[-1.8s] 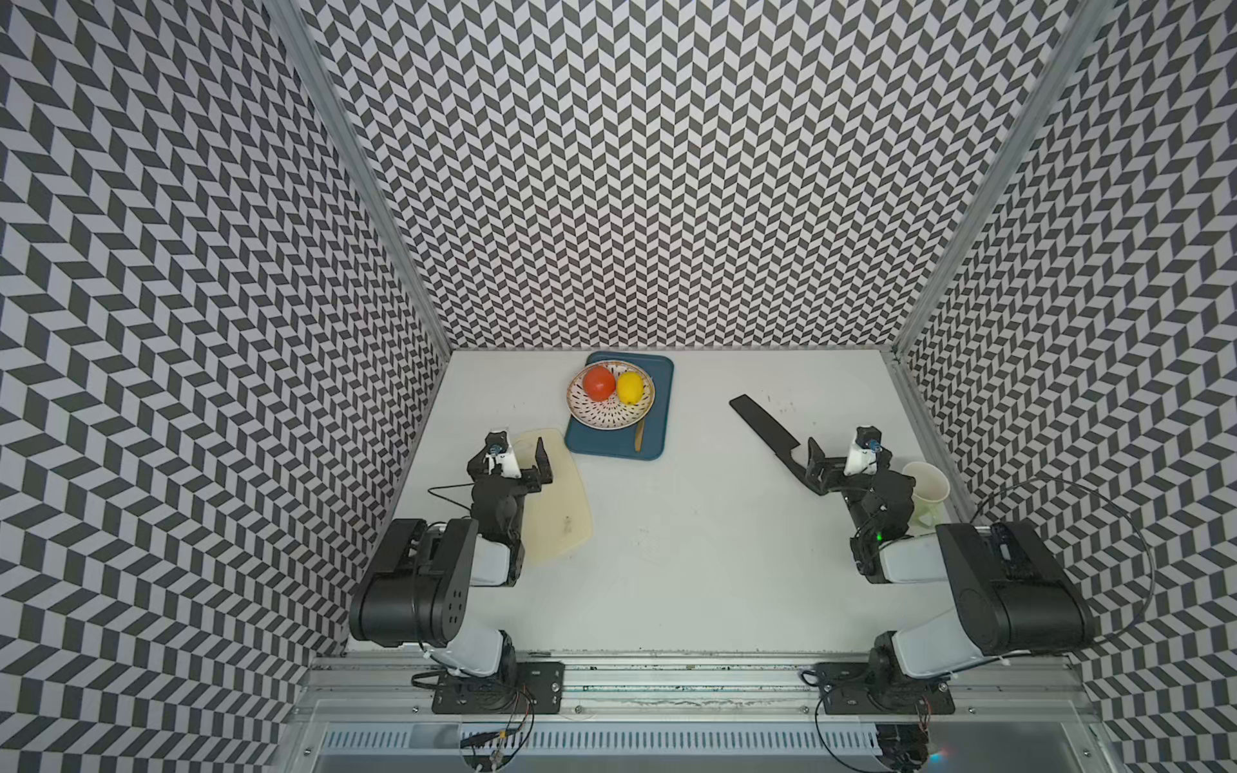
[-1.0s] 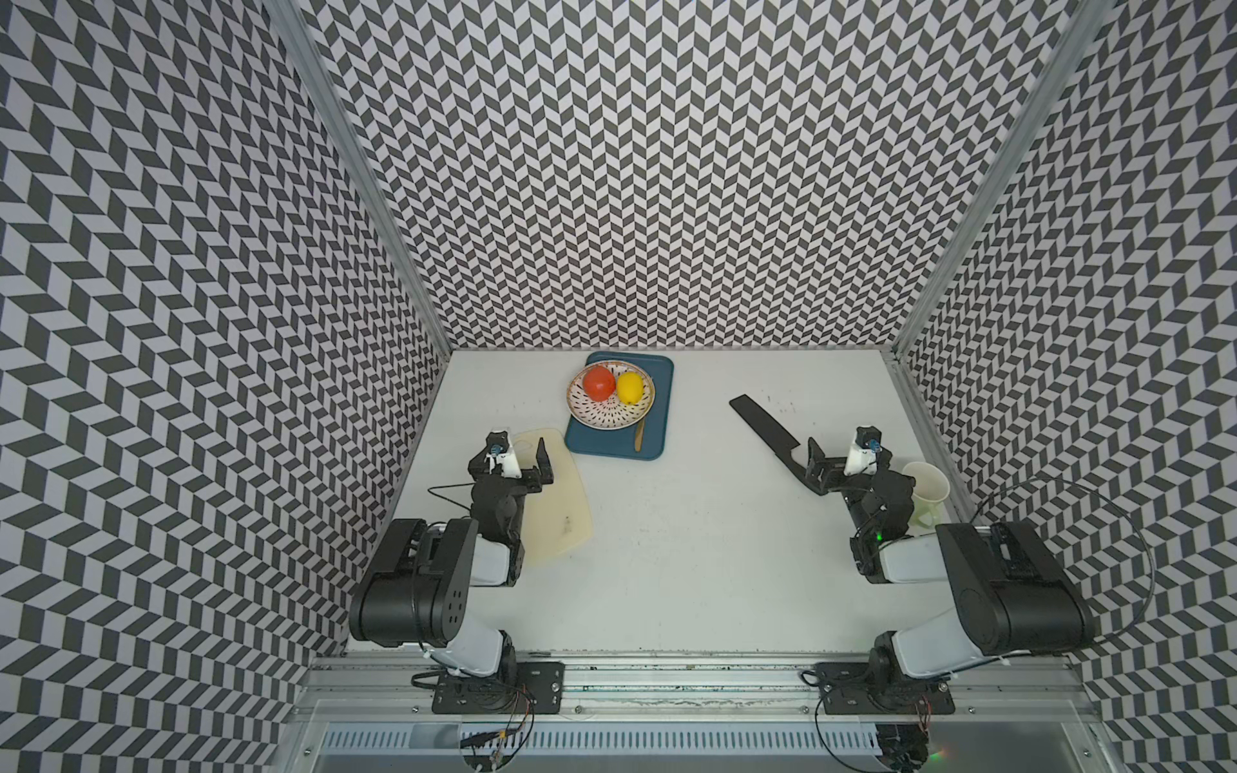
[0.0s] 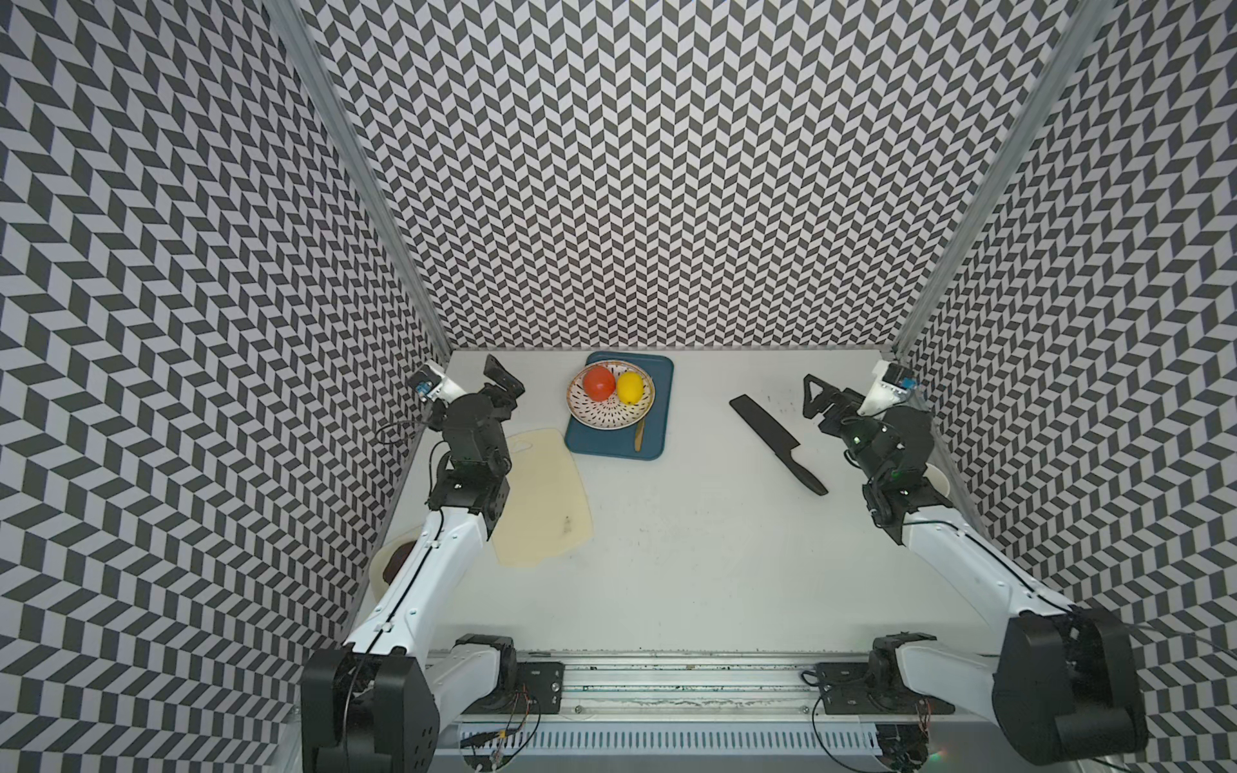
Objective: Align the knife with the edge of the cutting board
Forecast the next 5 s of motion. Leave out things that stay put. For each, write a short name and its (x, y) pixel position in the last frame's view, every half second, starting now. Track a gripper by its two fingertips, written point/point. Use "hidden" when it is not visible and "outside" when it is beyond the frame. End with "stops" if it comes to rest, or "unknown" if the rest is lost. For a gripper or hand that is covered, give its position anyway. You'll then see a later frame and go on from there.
cream cutting board: (535, 499) (537, 499) (539, 499) (541, 499) (574, 495) (586, 494) (592, 497) (604, 504) (618, 510) (629, 509) (645, 502)
robot's left gripper: (453, 392)/(494, 357) (493, 497)/(527, 460) (472, 513)/(501, 473) (488, 506)/(519, 469) (524, 514)/(560, 482) (534, 467)/(571, 437) (533, 458)/(567, 430) (547, 466)/(579, 436) (571, 472)/(599, 442) (574, 473)/(602, 442) (590, 481)/(620, 453)
robot's right gripper: (805, 377)/(841, 391) (671, 444)/(709, 435) (660, 461)/(698, 448) (662, 454)/(701, 442) (662, 454)/(702, 442) (659, 463)/(698, 451) (658, 465)/(697, 453) (657, 467)/(695, 456) (657, 533)/(692, 519) (646, 539)/(683, 529) (671, 497)/(708, 498)

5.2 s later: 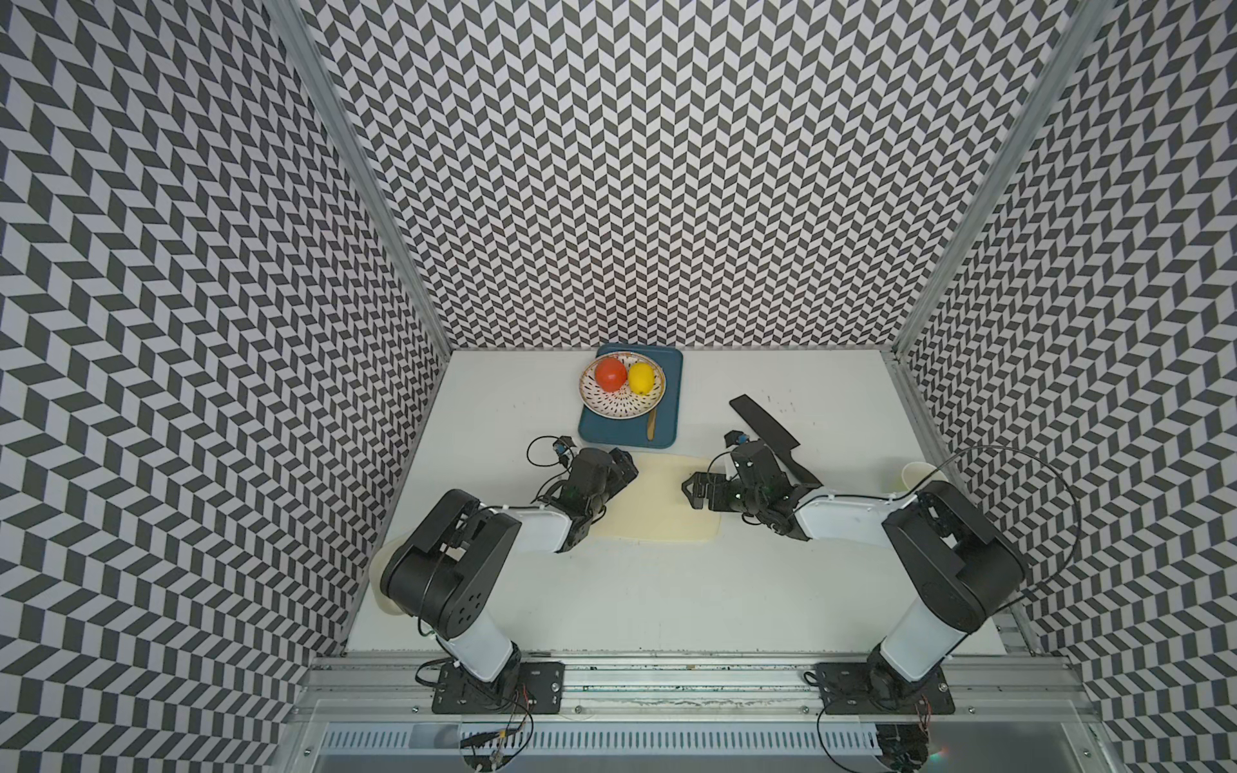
cream cutting board: (653, 499) (680, 496) stops
robot's left gripper: (600, 485)/(632, 458) (631, 487)/(664, 462) (635, 485)/(668, 461) (628, 490)/(666, 469) (605, 466)/(649, 450) (593, 476)/(638, 461) (588, 474)/(633, 458) (588, 476)/(633, 460) (586, 474)/(631, 457) stops
robot's right gripper: (682, 488)/(719, 491) (711, 474)/(749, 483) (715, 478)/(753, 486) (718, 471)/(757, 478) (741, 438)/(784, 448) (771, 445)/(813, 457) (757, 460)/(787, 466) (756, 462)/(778, 465) (759, 455)/(772, 456) (760, 465)/(781, 467) (765, 468)/(783, 469)

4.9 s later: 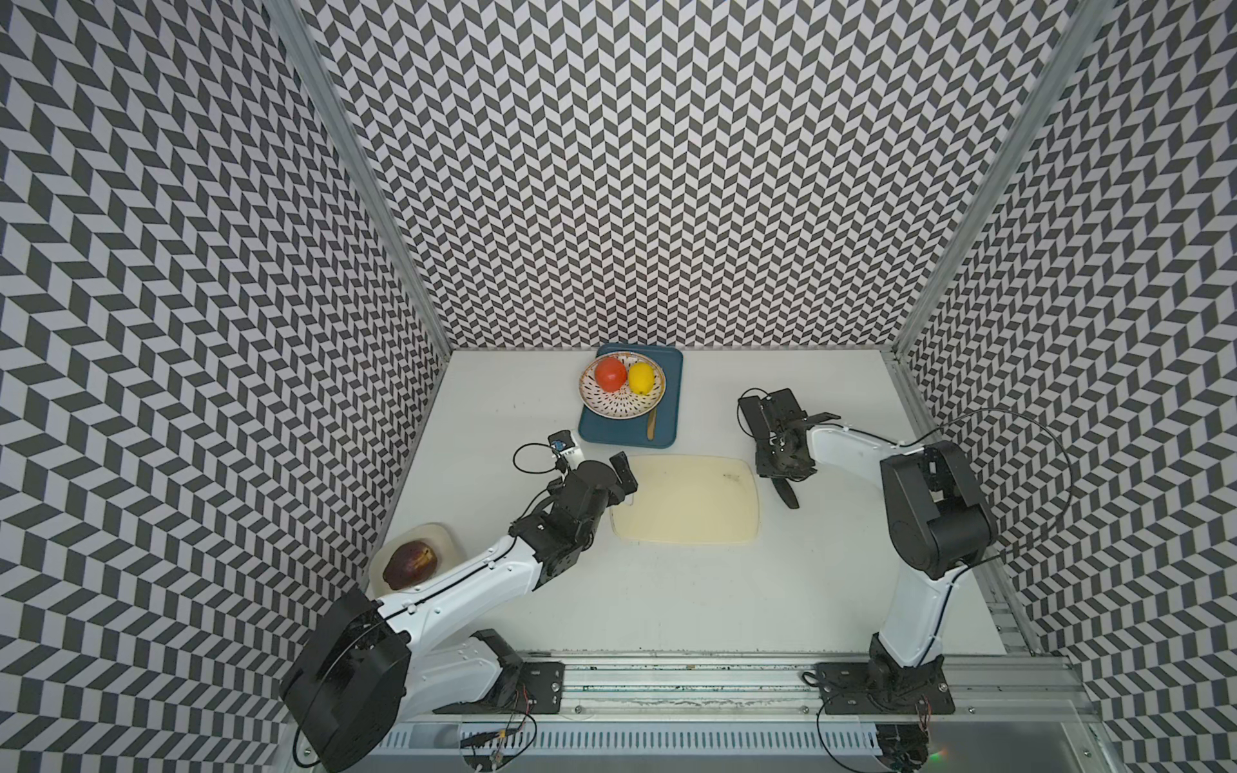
black knife: (769, 446) (777, 455) (775, 465) (775, 468) (775, 471) (759, 494) (742, 518) (742, 528) (738, 531) (735, 527) (733, 521)
robot's right gripper: (764, 468)/(783, 470) (770, 478)/(782, 479) (764, 488)/(781, 489) (765, 487)/(777, 488) (772, 493)/(784, 493) (753, 520)/(765, 520) (732, 546)/(744, 546) (729, 555)/(741, 556) (726, 559)/(738, 560) (718, 548)/(730, 549) (722, 547)/(734, 547)

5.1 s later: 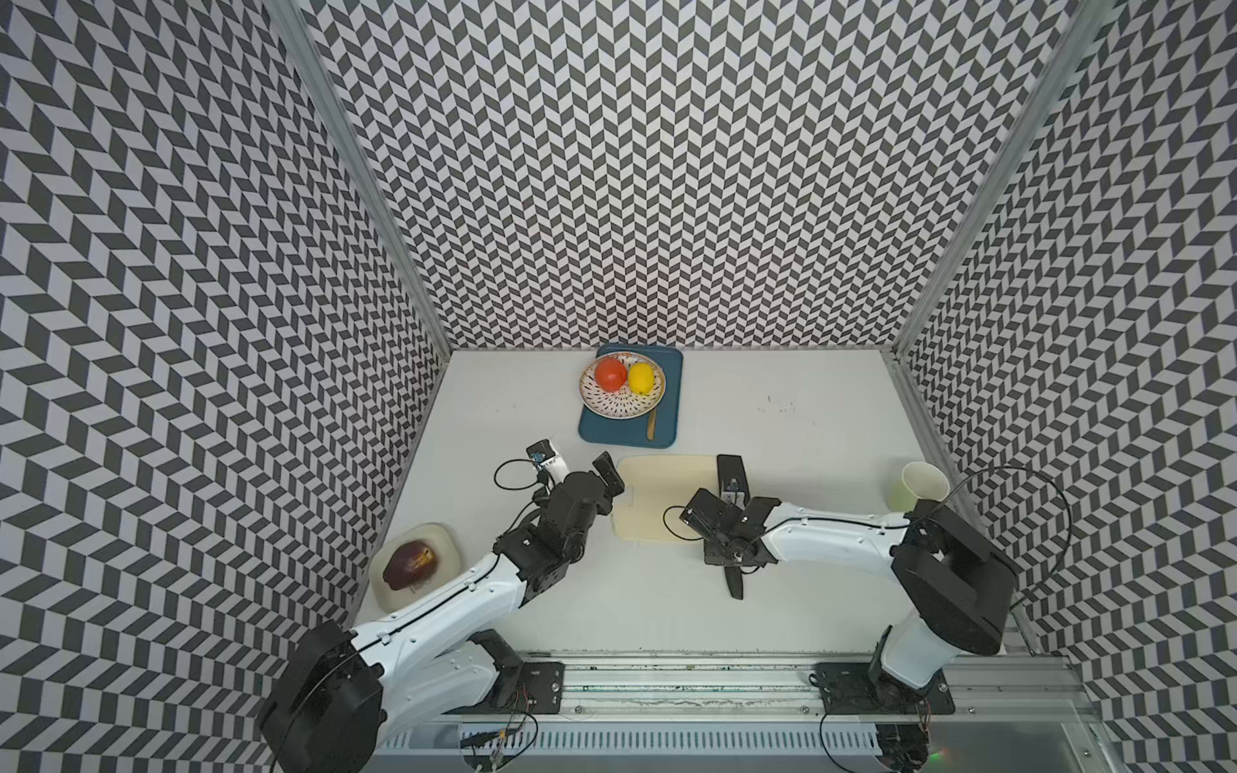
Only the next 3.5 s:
robot's left gripper: (564, 478)/(607, 455) (564, 478)/(608, 455) (564, 478)/(608, 455) (563, 477)/(607, 455) (560, 481)/(606, 460) (551, 479)/(596, 458) (519, 476)/(561, 447) (459, 450)/(504, 425)
robot's right gripper: (721, 547)/(735, 547) (724, 548)/(736, 549) (716, 553)/(740, 554) (706, 520)/(758, 524) (800, 428)/(852, 446) (829, 436)/(881, 449) stops

